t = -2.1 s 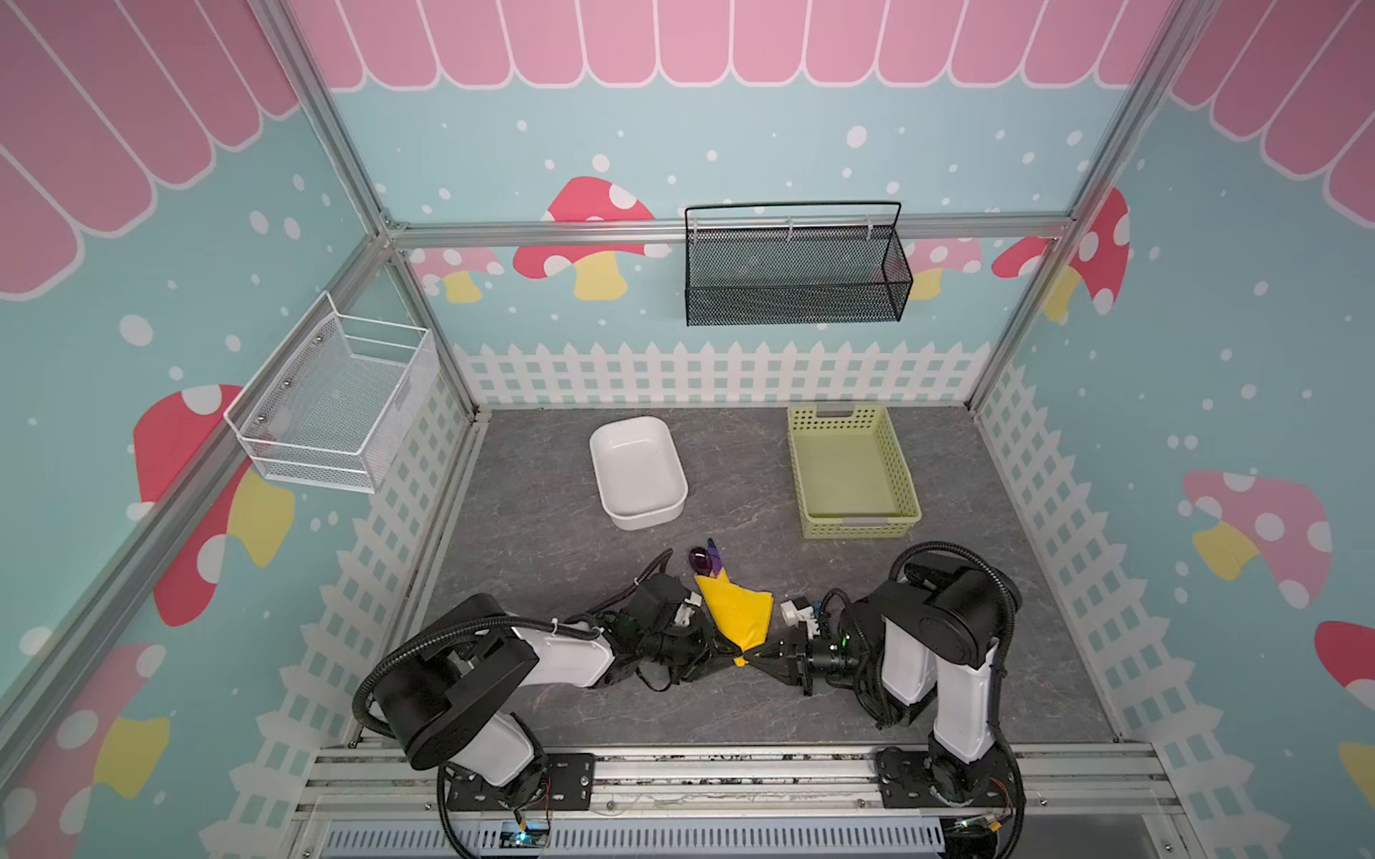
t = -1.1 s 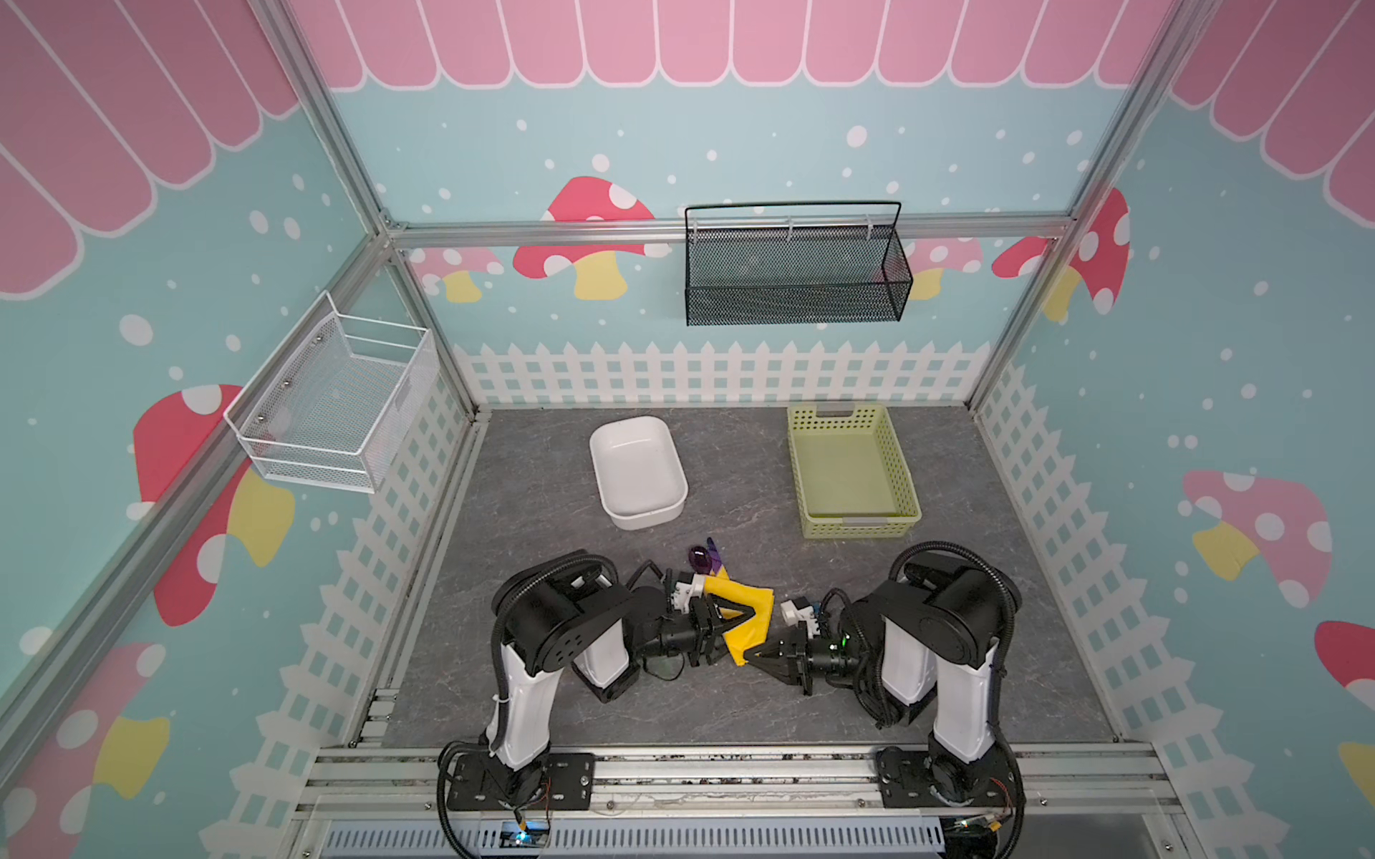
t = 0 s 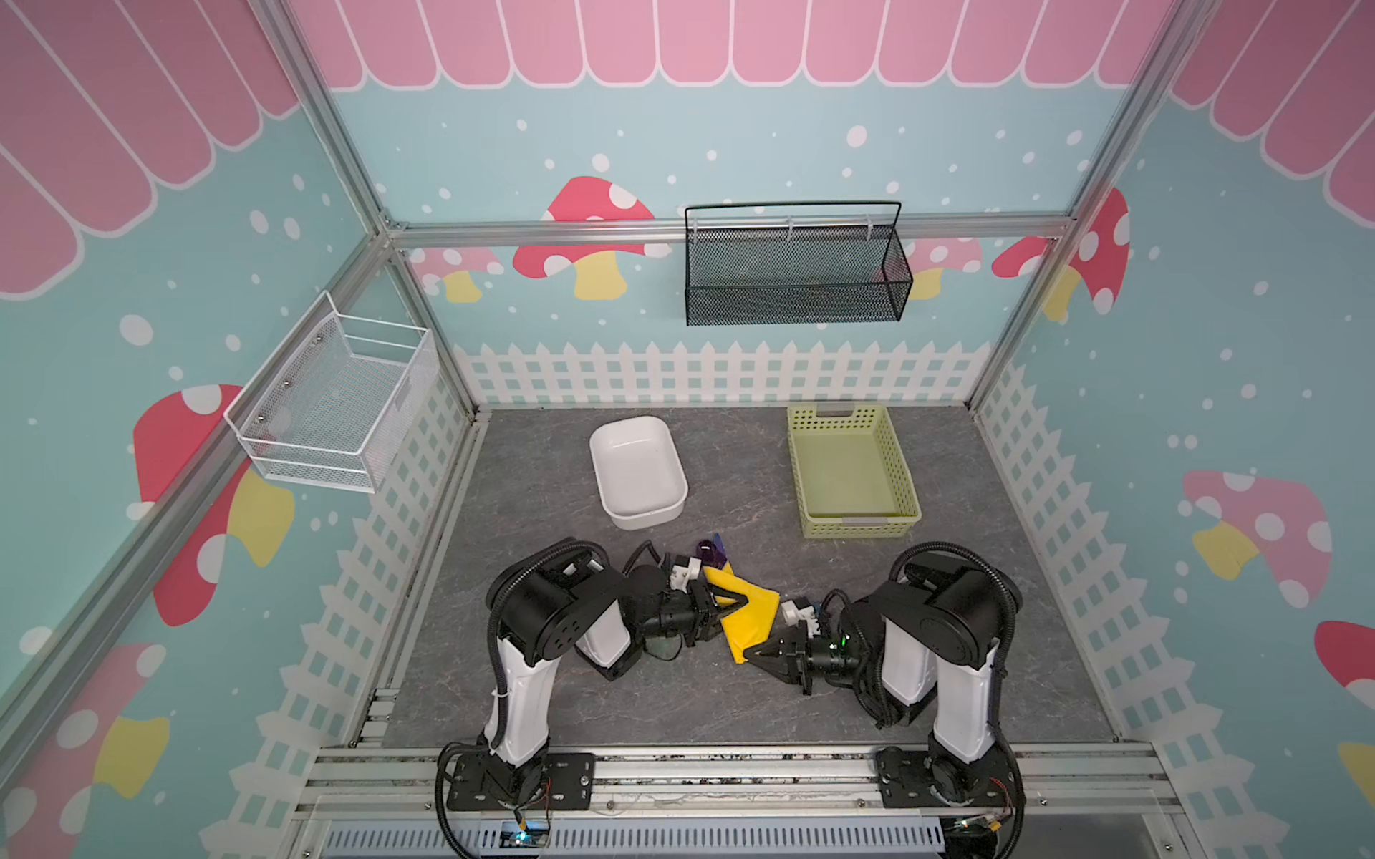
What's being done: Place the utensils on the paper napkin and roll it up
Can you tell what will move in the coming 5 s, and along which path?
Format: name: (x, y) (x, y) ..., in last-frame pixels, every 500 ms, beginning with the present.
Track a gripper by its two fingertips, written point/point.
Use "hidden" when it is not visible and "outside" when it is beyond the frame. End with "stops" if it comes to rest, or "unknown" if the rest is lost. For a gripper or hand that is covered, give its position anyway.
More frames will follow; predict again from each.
yellow paper napkin: (743, 612) (743, 612) (743, 612) (737, 601) (733, 582) (731, 520) (755, 496) (771, 500) stops
iridescent metal spoon: (722, 591) (729, 589) (728, 588) (722, 580) (720, 556) (718, 488) (741, 466) (759, 469) stops
iridescent metal fork: (724, 591) (729, 587) (728, 586) (722, 578) (720, 554) (720, 484) (743, 459) (761, 462) stops
iridescent metal knife: (730, 591) (734, 589) (733, 588) (726, 582) (724, 558) (726, 480) (753, 450) (772, 451) stops
robot's left gripper: (741, 615)/(746, 603) (743, 610)/(744, 608) (743, 609)/(744, 608) (735, 602)/(735, 601) (733, 580)/(733, 580) (733, 518)/(733, 518) (756, 492)/(756, 493) (773, 506)/(773, 507) stops
robot's right gripper: (746, 656)/(746, 657) (746, 656)/(746, 657) (748, 655)/(749, 660) (760, 654)/(761, 664) (769, 642)/(770, 651) (800, 535)/(805, 539) (807, 508)/(817, 482) (785, 499)/(784, 472) (771, 494)/(769, 480) stops

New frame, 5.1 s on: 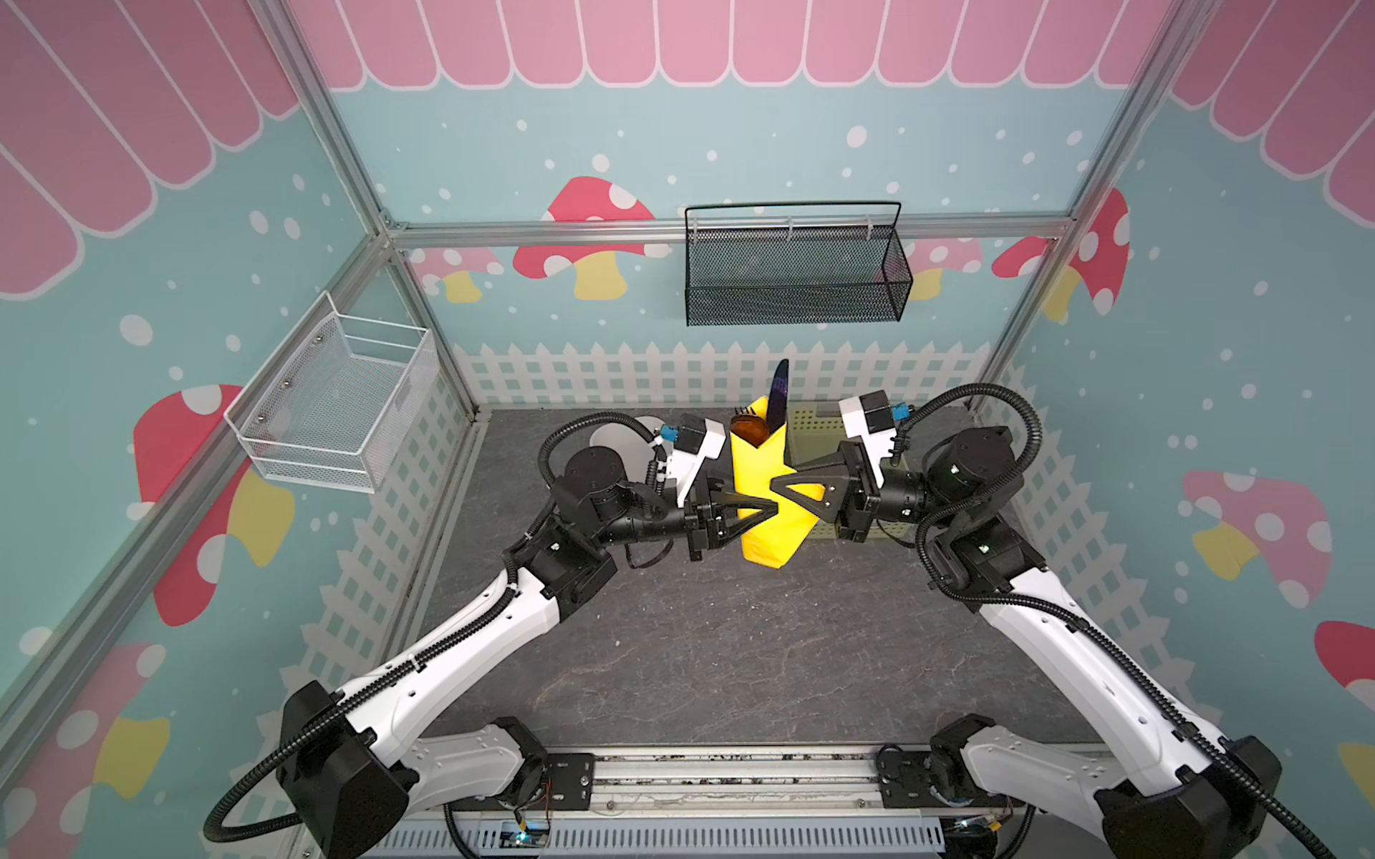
robot's left gripper: (774, 497)/(777, 508) (763, 494)/(764, 498) (764, 499)/(764, 499) (764, 500)/(764, 500) (763, 494)/(763, 495) (763, 493)/(763, 494) (762, 486)/(764, 494) (765, 488)/(765, 489) (756, 470)/(756, 470) stops
robot's right gripper: (769, 485)/(769, 484) (771, 485)/(771, 484) (773, 490)/(772, 481) (776, 496)/(775, 481) (772, 515)/(769, 501) (771, 507)/(770, 506) (770, 512)/(770, 512) (767, 512)/(767, 512) (803, 500)/(808, 487) (769, 516)/(774, 504) (768, 515)/(773, 501)

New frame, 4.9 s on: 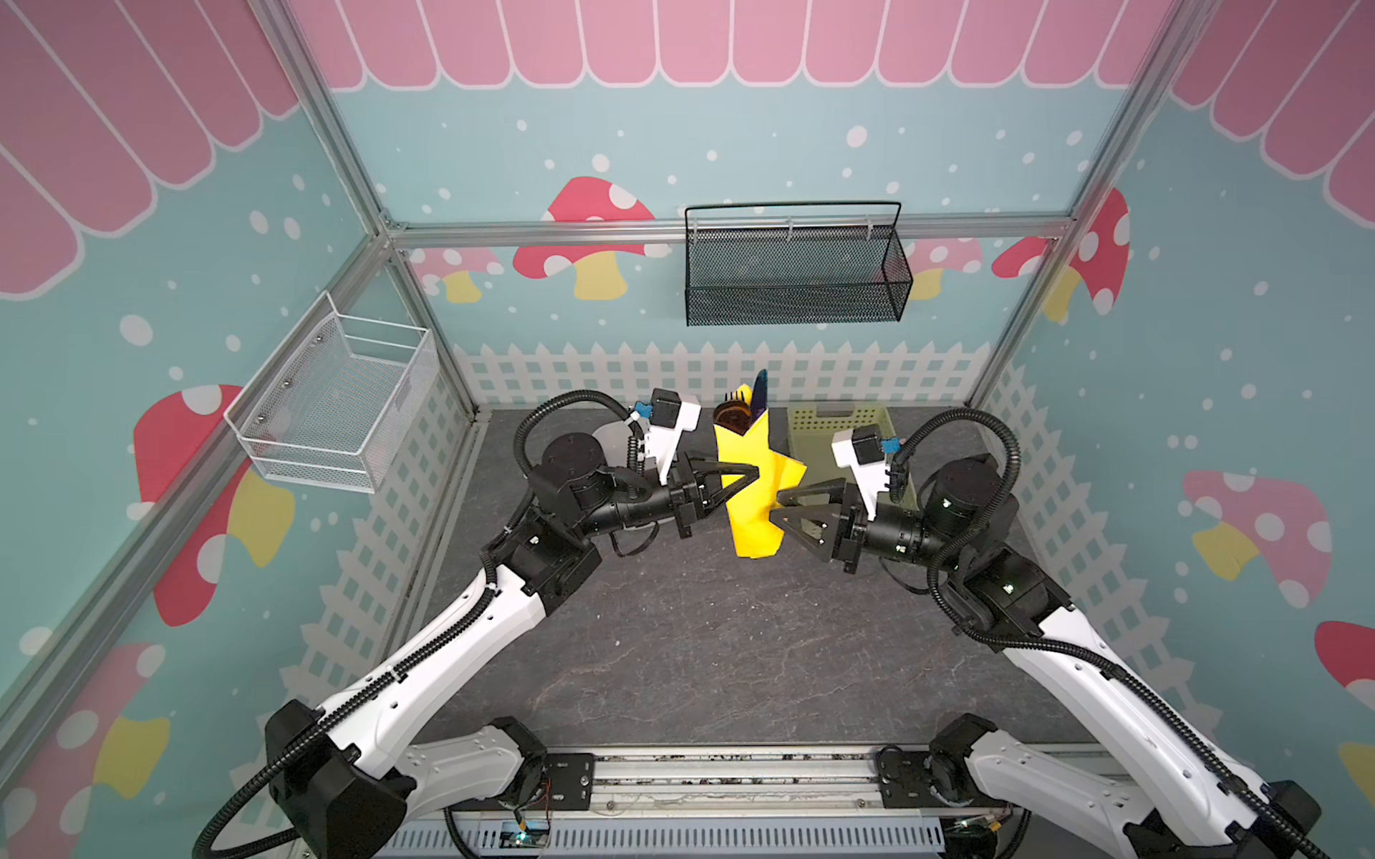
iridescent metal knife: (758, 455) (759, 452) (760, 449) (765, 454) (767, 456) (771, 457) (779, 457) stops
robot's left gripper: (756, 470)/(757, 471) (757, 469)/(758, 469) (759, 464)/(759, 464) (766, 466)/(766, 467) (769, 469)/(769, 470) (767, 466)/(769, 473) (744, 456)/(750, 487) (773, 468)/(767, 497) (801, 489)/(793, 519) (795, 498)/(790, 521) (776, 489)/(774, 508)
robot's right gripper: (768, 515)/(774, 502) (765, 523)/(770, 510) (761, 531)/(764, 519) (749, 531)/(751, 522) stops

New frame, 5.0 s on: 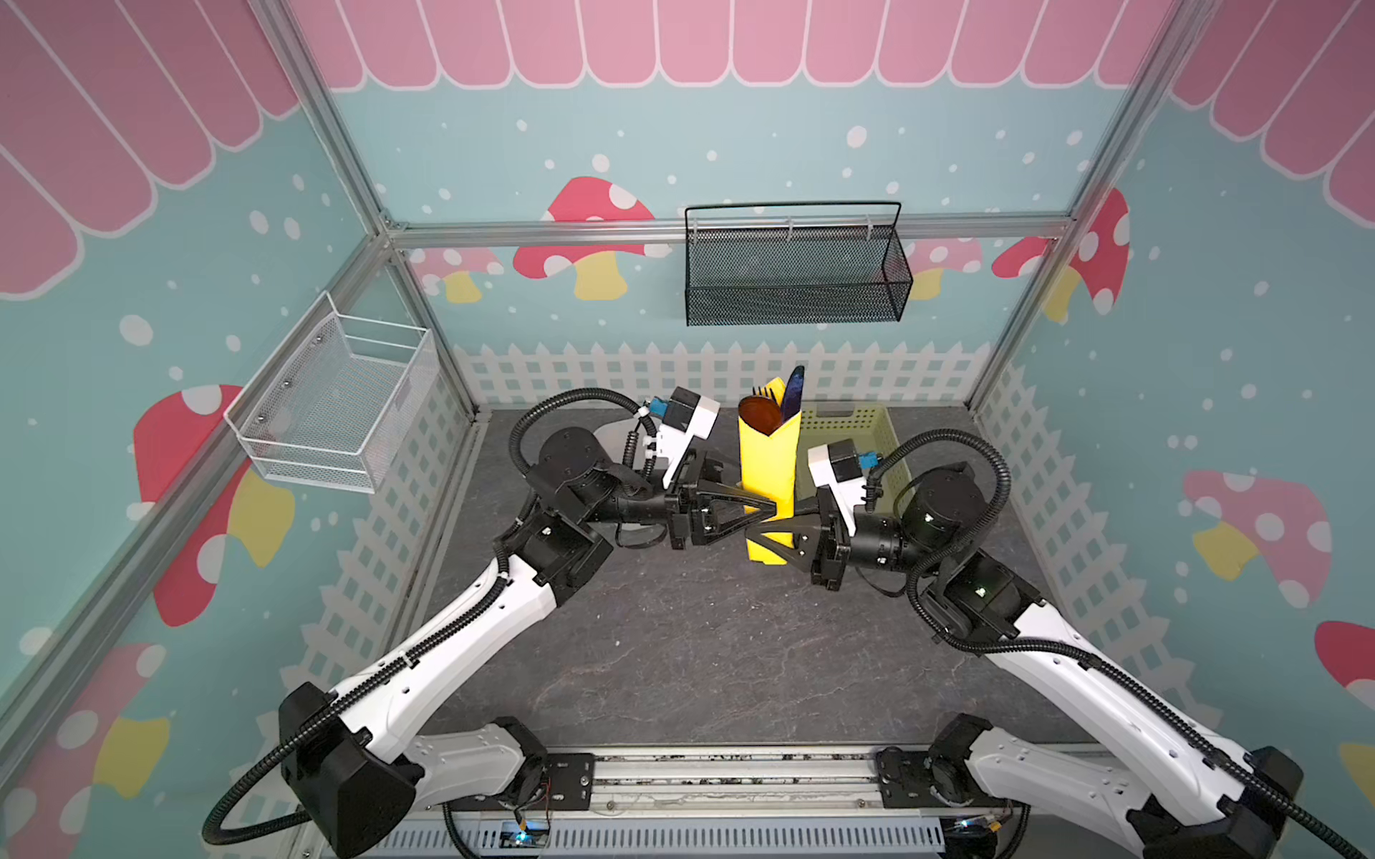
robot's left gripper: (777, 490)/(775, 509) (763, 489)/(764, 506) (758, 490)/(760, 506) (757, 492)/(758, 501) stops
robot's right gripper: (745, 529)/(745, 525) (745, 528)/(746, 524) (744, 528)/(745, 524) (743, 529)/(743, 525) (743, 529)/(743, 524) (759, 516)/(761, 490) (758, 506)/(757, 493) stops

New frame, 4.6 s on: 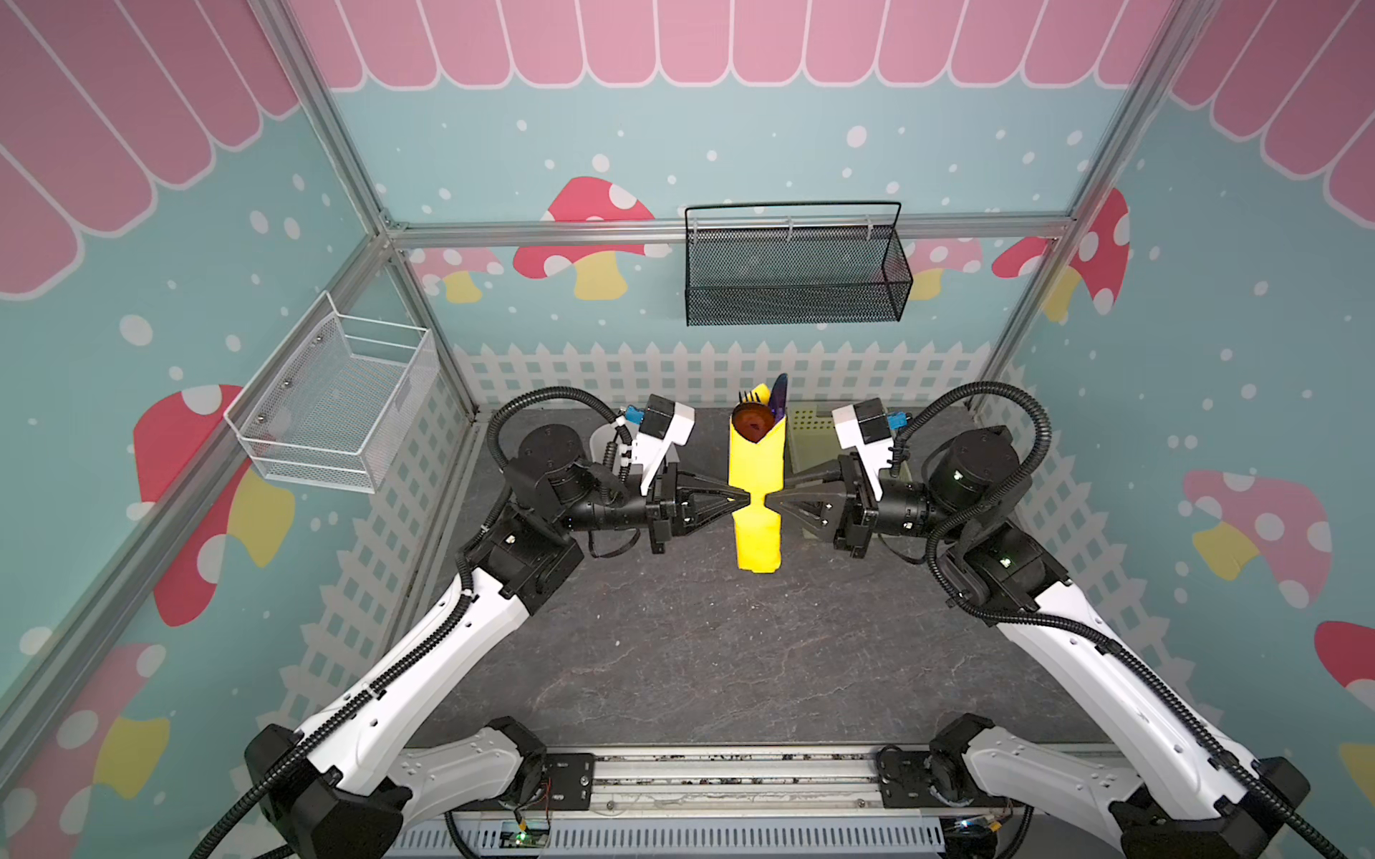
yellow paper napkin: (756, 492) (756, 490) (756, 489) (756, 488) (763, 478) (786, 457) (816, 448) (829, 462) (818, 473) stops
iridescent metal spoon: (754, 477) (754, 477) (754, 475) (754, 473) (759, 464) (782, 443) (811, 433) (825, 449) (815, 464) (811, 475) (817, 476)
iridescent metal fork: (754, 470) (754, 470) (753, 470) (752, 468) (757, 459) (781, 439) (811, 431) (825, 446) (815, 462) (811, 473) (817, 474)
iridescent metal knife: (769, 466) (769, 464) (769, 464) (769, 464) (775, 456) (795, 436) (820, 429) (832, 444) (822, 458) (818, 469) (823, 472)
robot's left gripper: (749, 496)/(749, 497) (749, 496)/(749, 496) (750, 495)/(750, 495) (749, 490)/(749, 492) (720, 475)/(723, 482) (668, 485)/(672, 491) (666, 510)/(670, 514) stops
robot's right gripper: (763, 501)/(763, 493) (762, 501)/(762, 493) (757, 501)/(757, 495) (757, 496)/(757, 494) (762, 490)/(762, 489) (779, 458)/(780, 457) (831, 446)/(832, 445) (834, 464)/(836, 465) (823, 483)/(824, 483) (819, 484)/(820, 485) (828, 493)/(829, 494)

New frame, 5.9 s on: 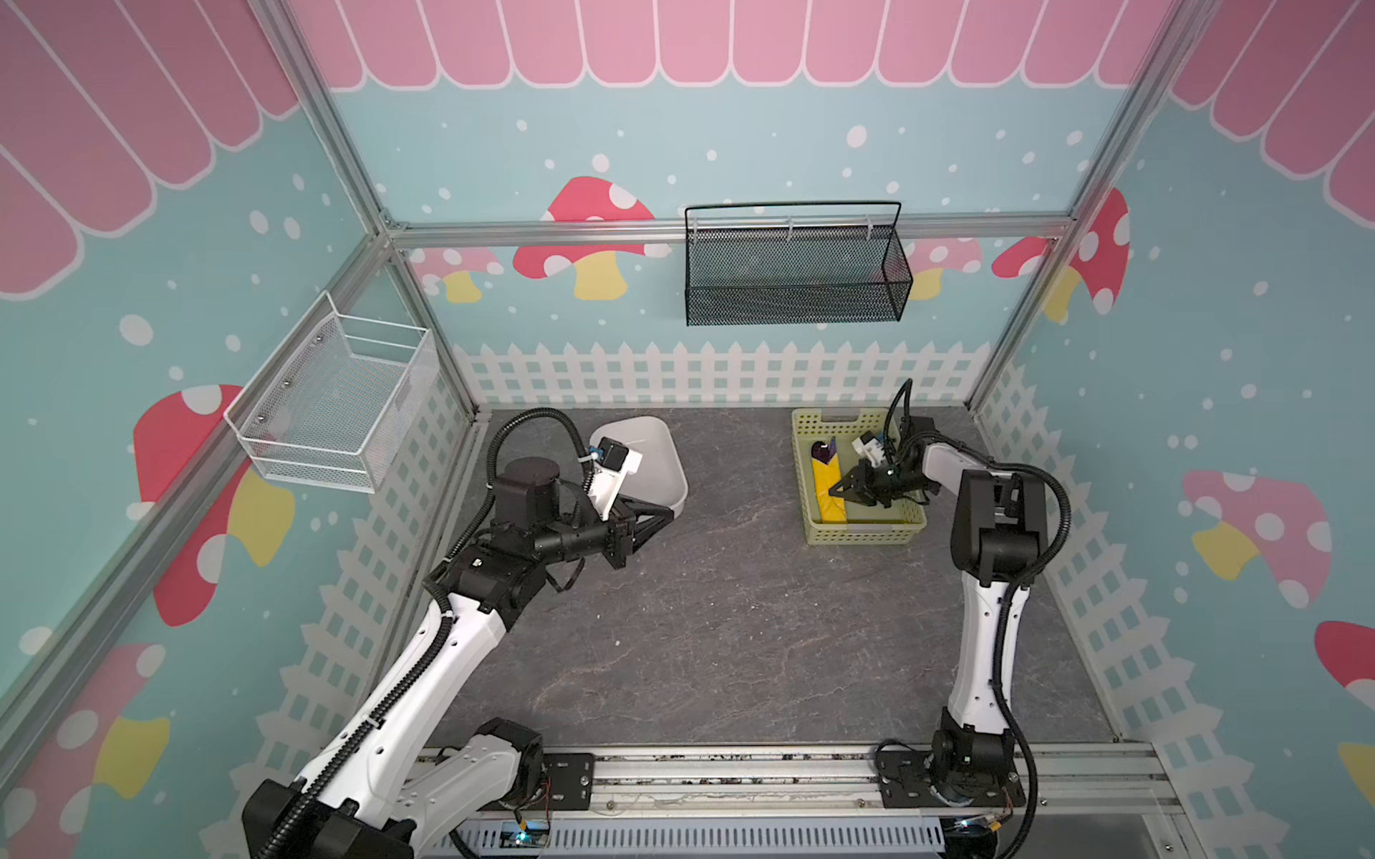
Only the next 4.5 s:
robot's left gripper: (670, 513)/(672, 515) (670, 513)/(672, 515) (668, 512)/(671, 515) (630, 488)/(673, 509) (577, 507)/(627, 507) (556, 515)/(606, 516) (551, 507)/(603, 511) (533, 505)/(585, 505) stops
robot's right gripper: (840, 492)/(843, 495) (842, 485)/(851, 491) (850, 480)/(865, 488) (864, 459)/(899, 472) (897, 489)/(949, 499) (914, 548)/(969, 559) (912, 527)/(967, 537) stops

